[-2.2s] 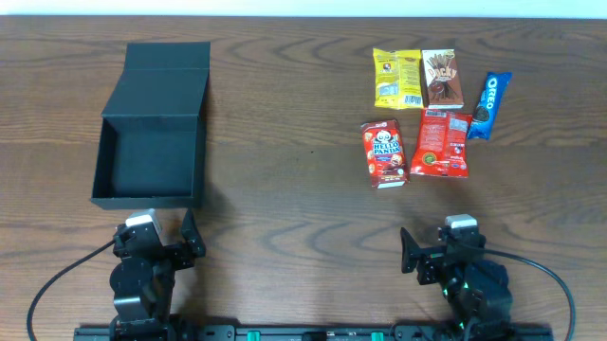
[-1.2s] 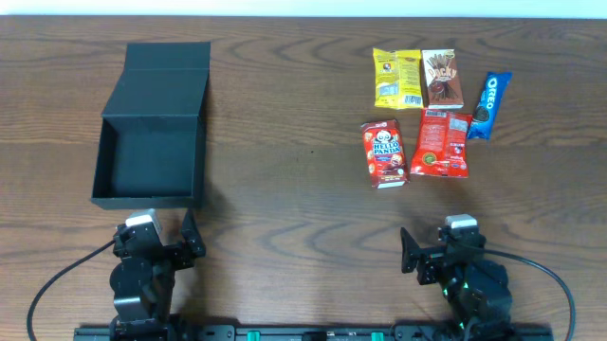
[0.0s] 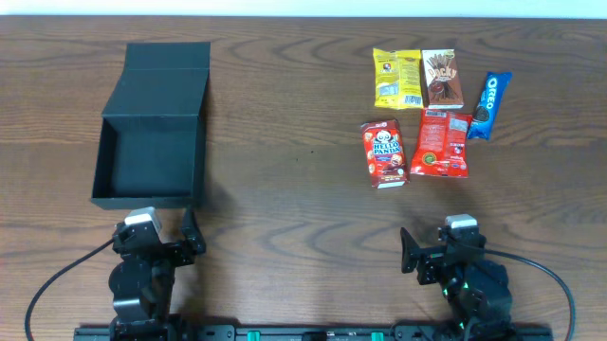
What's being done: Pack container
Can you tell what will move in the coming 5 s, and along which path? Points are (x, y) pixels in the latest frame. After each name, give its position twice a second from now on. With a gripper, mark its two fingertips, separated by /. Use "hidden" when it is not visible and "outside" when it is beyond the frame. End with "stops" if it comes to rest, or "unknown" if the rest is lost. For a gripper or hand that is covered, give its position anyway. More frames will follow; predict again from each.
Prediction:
black box with hinged lid: (154, 128) (154, 128) (154, 128) (154, 128) (184, 120) (215, 113) (250, 116) (275, 119) (286, 119) stops
robot's left gripper: (145, 216)/(190, 207) (153, 205)/(199, 201) (145, 163)/(193, 157) (167, 156)/(208, 149) (193, 163)/(197, 162) (232, 144)/(233, 144) (292, 144)/(292, 144) (320, 158)/(321, 158) (322, 150)/(341, 148) (283, 113)/(314, 113) (210, 132)/(239, 130)

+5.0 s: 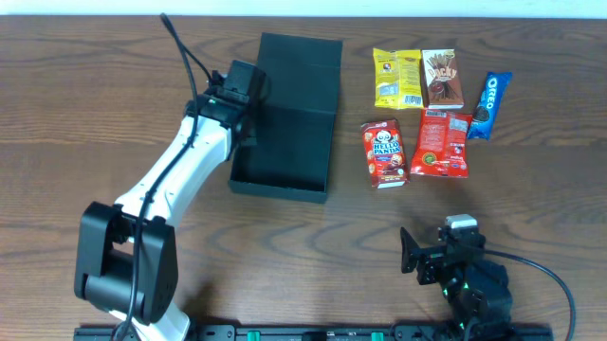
black box with hinged lid: (288, 119) (288, 119) (284, 115) (280, 112) stops
robot's left gripper: (210, 132)/(239, 130) (233, 143)/(243, 143) (234, 149)/(239, 148) (230, 151)/(243, 149) (232, 141)/(233, 141) (233, 139)/(234, 139) (213, 138)/(251, 144) (182, 78)/(239, 82) (181, 96)/(237, 102) (198, 71)/(253, 76) (153, 41)/(208, 38)
robot's right gripper: (403, 229)/(449, 222) (403, 229)/(449, 222) (403, 229)/(449, 222) (403, 229)/(449, 222) (403, 229)/(449, 222) (403, 229)/(449, 222) (403, 229)/(449, 222) (403, 229)/(449, 222) (401, 222)/(444, 218) (410, 190)/(433, 201) (432, 98)/(472, 115)

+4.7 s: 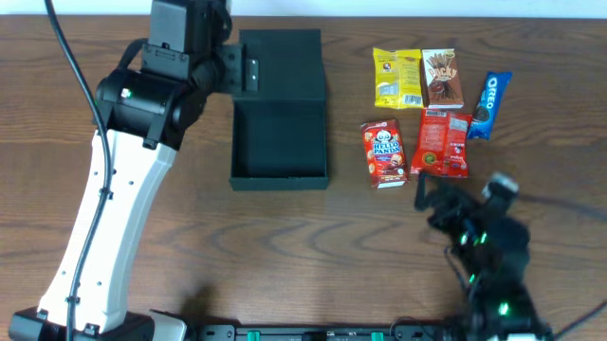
blue Oreo pack: (489, 105) (489, 105) (489, 105) (489, 105) (489, 105) (489, 105) (489, 105) (489, 106) (490, 99) (486, 45) (345, 76)
robot's left gripper: (192, 47)/(248, 51) (148, 47)/(200, 43) (139, 48)/(188, 42) (140, 48)/(189, 43) (142, 59)/(190, 53) (142, 58)/(190, 54) (142, 57)/(190, 53) (142, 57)/(190, 53) (142, 57)/(190, 53) (141, 53)/(190, 49) (103, 55)/(154, 50)
robot's right gripper: (424, 165)/(453, 183) (430, 71)/(473, 84) (422, 43)/(466, 51) (475, 82)/(515, 106) (479, 92)/(519, 112) (470, 108)/(509, 127) (473, 112)/(498, 125) (477, 114)/(494, 122) (480, 106)/(495, 114) (464, 51)/(481, 56) (332, 85)/(346, 75)

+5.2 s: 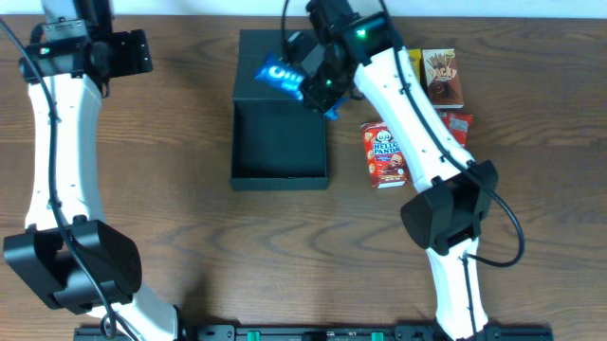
blue Oreo pack: (298, 87) (276, 124) (275, 151) (279, 162) (281, 167) (281, 169) (282, 171) stops
robot's left gripper: (87, 59)/(138, 52) (80, 60)/(131, 52) (79, 57)/(131, 50) (80, 57)/(131, 50) (80, 57)/(131, 50) (82, 57)/(133, 50) (81, 54)/(132, 47) (144, 83)/(184, 77) (194, 91)/(231, 89) stops
robot's right gripper: (304, 106)/(315, 93) (287, 145)/(295, 132) (286, 162)/(292, 150) (288, 170)/(297, 150) (277, 134)/(277, 134) (255, 157)/(255, 157) (264, 171)/(264, 171) (285, 108)/(285, 108) (386, 45)/(411, 45) (383, 81)/(406, 80) (400, 79)/(400, 79)

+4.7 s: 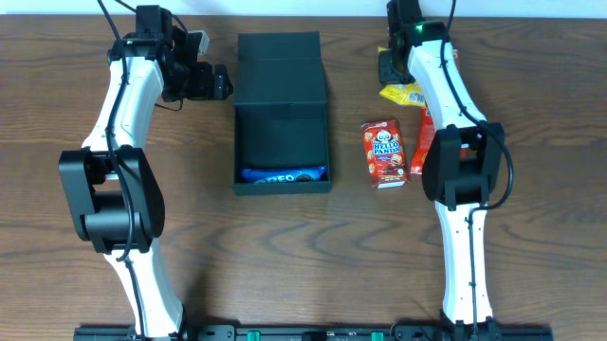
yellow snack bag: (402, 78) (393, 73) (295, 99) (271, 132) (262, 145) stops
robot's left gripper: (194, 92)/(231, 89) (192, 92)/(229, 89) (155, 92)/(192, 83) (132, 88)/(170, 77) stops
robot's right gripper: (399, 78)/(399, 78) (399, 74)/(399, 74) (293, 96)/(293, 96) (268, 134)/(268, 134) (243, 145)/(275, 134) (262, 146)/(262, 146) (258, 159)/(258, 159) (252, 144)/(252, 144) (269, 165)/(269, 165) (267, 166)/(267, 166) (258, 132)/(258, 132)

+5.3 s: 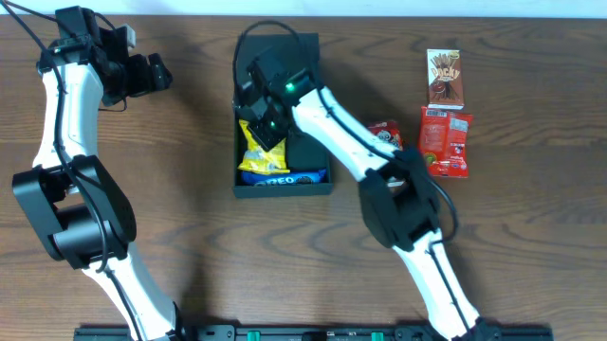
robot's left gripper: (132, 90)/(170, 78) (132, 89)/(170, 77) (132, 88)/(170, 76) (143, 93)/(175, 82) (209, 126)/(210, 126) (237, 130)/(238, 130) stops
robot's right gripper: (261, 142)/(261, 142) (261, 126)/(261, 126) (293, 147)/(293, 147) (286, 148)/(286, 148) (287, 147)/(287, 147) (280, 144)/(280, 144) (284, 148)/(284, 148) (278, 125)/(278, 125) (269, 151)/(269, 151) (263, 150)/(263, 150) (283, 134)/(283, 134)

